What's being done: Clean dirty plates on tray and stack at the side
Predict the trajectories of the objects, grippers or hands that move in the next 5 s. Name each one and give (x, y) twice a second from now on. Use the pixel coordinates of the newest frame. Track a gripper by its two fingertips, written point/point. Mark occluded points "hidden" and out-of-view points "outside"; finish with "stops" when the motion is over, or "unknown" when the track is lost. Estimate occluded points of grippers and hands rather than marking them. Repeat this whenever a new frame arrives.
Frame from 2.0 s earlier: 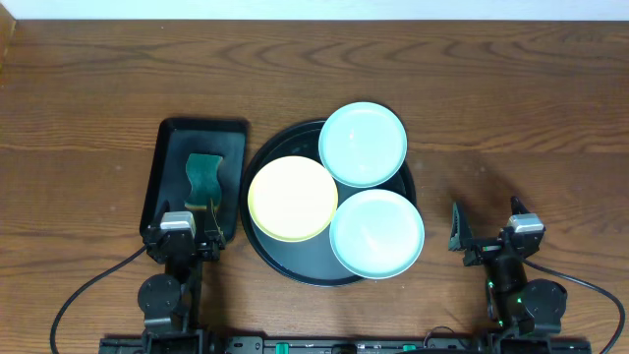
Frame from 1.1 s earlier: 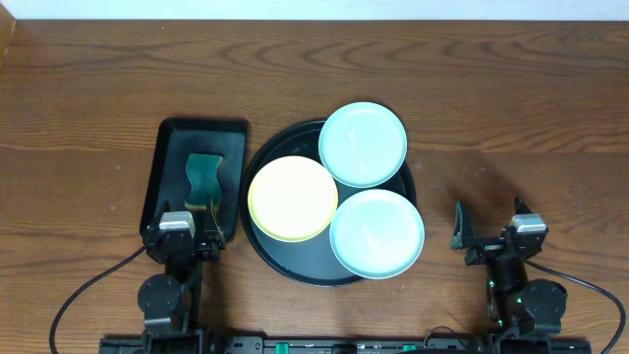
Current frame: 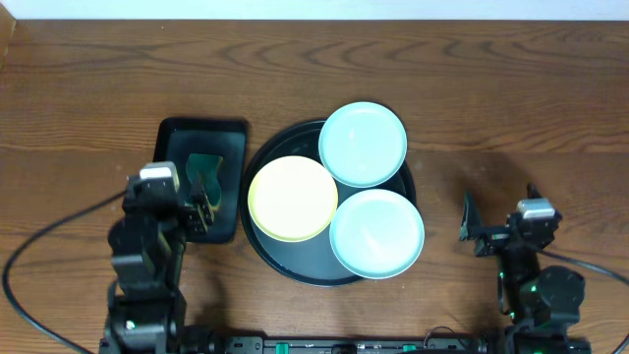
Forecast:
robot's left gripper: (158, 175)/(200, 174) (148, 147)/(192, 146) (166, 149)/(206, 148) (163, 156)/(201, 147) (152, 159)/(189, 146) (152, 159)/(190, 147) (159, 163)/(194, 151) (177, 171)/(201, 165) (192, 169)/(211, 167) (197, 176)/(214, 174) (205, 175)/(207, 175)
robot's right gripper: (468, 192)/(525, 187) (463, 147)/(518, 140) (426, 131)/(459, 132) (351, 154)/(378, 154) (333, 185)/(348, 184) (327, 193)/(337, 192) (329, 192)/(329, 192) stops

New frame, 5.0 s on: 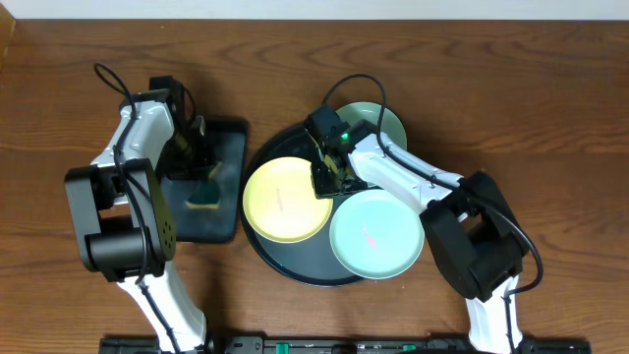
green and yellow sponge: (204, 183) (195, 170) (205, 173) (256, 189) (279, 202) (284, 204) (278, 206) (284, 205) (290, 205) (273, 208) (288, 199)
robot's left gripper: (205, 175)/(207, 175) (191, 153)/(194, 153) (197, 153)/(200, 152) (257, 178)/(259, 177) (282, 196)/(285, 196) (268, 185)/(271, 184) (284, 202)/(286, 201) (265, 194)/(267, 193) (289, 197)/(291, 197) (261, 202)/(263, 202) (284, 189)/(286, 188)

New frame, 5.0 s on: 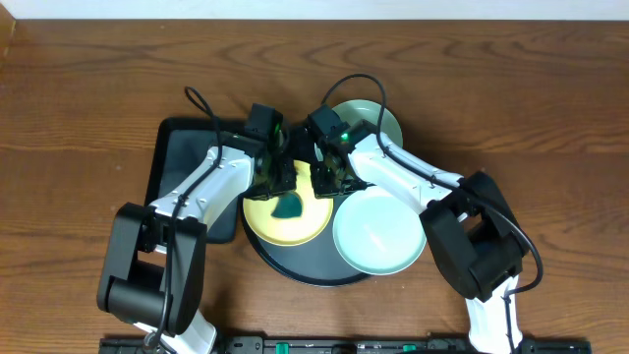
green and yellow sponge: (288, 199) (266, 190) (235, 159) (190, 168) (194, 170) stops
yellow plate: (288, 203) (287, 201) (287, 201) (289, 197) (298, 176) (306, 158) (314, 144) (308, 159) (332, 138) (465, 112) (475, 152)
robot's left gripper: (284, 189)/(286, 188) (254, 184)/(257, 183) (221, 143)/(224, 142) (177, 153)/(180, 152) (185, 155)/(188, 154) stops
robot's right gripper: (329, 191)/(329, 191) (329, 192)/(329, 192) (328, 192)/(329, 192) (330, 190)/(330, 190) (342, 163)/(342, 163) (340, 145)/(340, 145) (337, 136)/(337, 136) (336, 155)/(336, 155) (385, 122)/(385, 122) (534, 121)/(534, 121) (520, 165)/(520, 165)

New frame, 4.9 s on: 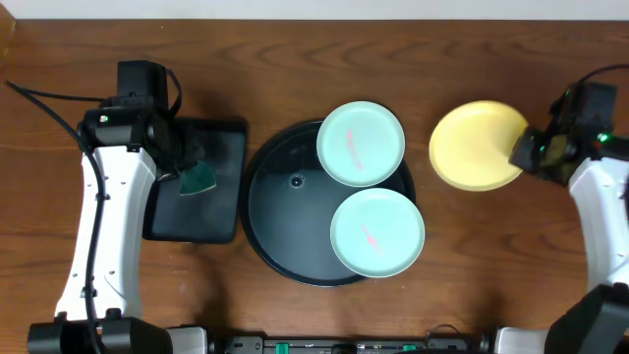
green and yellow sponge: (197, 171) (197, 169) (197, 166) (197, 166) (197, 166) (197, 166) (198, 168) (211, 175) (243, 179) (263, 188) (280, 206)
yellow plate: (479, 146) (459, 179) stops
mint green plate: (377, 233) (377, 233) (377, 233) (377, 233) (366, 222) (333, 202) (299, 213) (301, 218) (299, 217) (296, 210) (296, 210)
robot's left gripper: (185, 156)/(188, 155) (185, 154)/(188, 153) (185, 151)/(188, 150) (185, 150)/(188, 149) (185, 150)/(188, 149) (185, 150)/(188, 149) (185, 151)/(188, 150) (202, 160)/(205, 159) (241, 166)/(244, 166) (266, 175)/(269, 175) (278, 199)/(280, 199)
robot's right gripper: (527, 157)/(527, 157) (499, 189)/(506, 192) (478, 175)/(496, 181) (415, 215)/(432, 213) (414, 220)/(414, 220) (370, 182)/(370, 182) (338, 205)/(344, 205) (332, 200)/(343, 199) (339, 203)/(340, 203) stops

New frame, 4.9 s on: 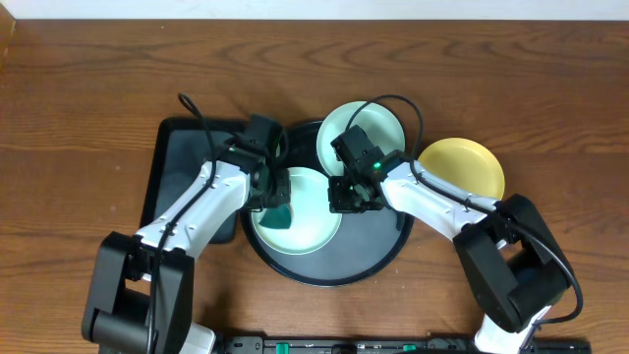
green and yellow sponge: (277, 207) (293, 200) (280, 201) (291, 206) (299, 213) (303, 220) (294, 217) (285, 213) (293, 218) (289, 205) (292, 217)
mint green plate: (361, 144) (361, 144) (358, 143) (355, 141) (353, 140) (353, 140) (352, 139) (351, 139) (347, 138) (349, 138) (340, 137)
robot's left gripper: (276, 197)/(278, 197) (292, 189)/(294, 189) (276, 191)/(279, 191) (307, 211)/(309, 211) (282, 203)/(284, 203) (306, 217)/(309, 216) (293, 203)/(295, 203) (271, 199)/(273, 198) (292, 213)/(294, 213) (279, 196)/(282, 196) (292, 212)/(294, 212)

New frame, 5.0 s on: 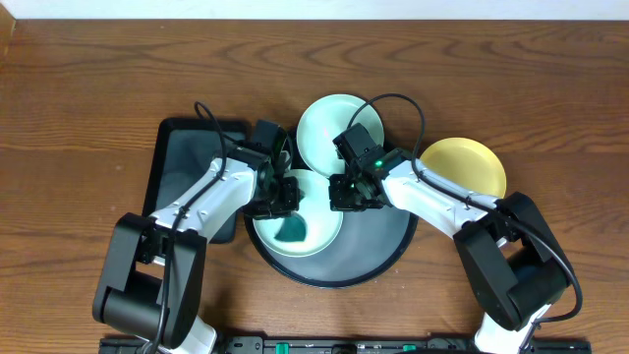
green and yellow sponge: (292, 217) (286, 204) (276, 175) (240, 173) (211, 176) (207, 178) stops
mint green plate: (297, 213) (295, 206) (295, 204) (295, 205) (296, 205) (313, 192) (329, 172) (333, 147) (330, 141) (344, 153) (399, 143)
robot's left gripper: (292, 212)/(294, 212) (279, 188)/(281, 188) (273, 165)/(276, 165) (231, 157)/(234, 156) (199, 159)/(201, 158) (197, 164)/(199, 163) stops
robot's right gripper: (338, 202)/(338, 202) (338, 202)/(338, 202) (338, 203)/(338, 203) (337, 202)/(337, 202) (336, 203)/(336, 203) (347, 186)/(347, 186) (365, 156)/(365, 156) (369, 146)/(369, 146) (373, 139)/(373, 139) (371, 152)/(371, 152) (451, 139)/(451, 139)

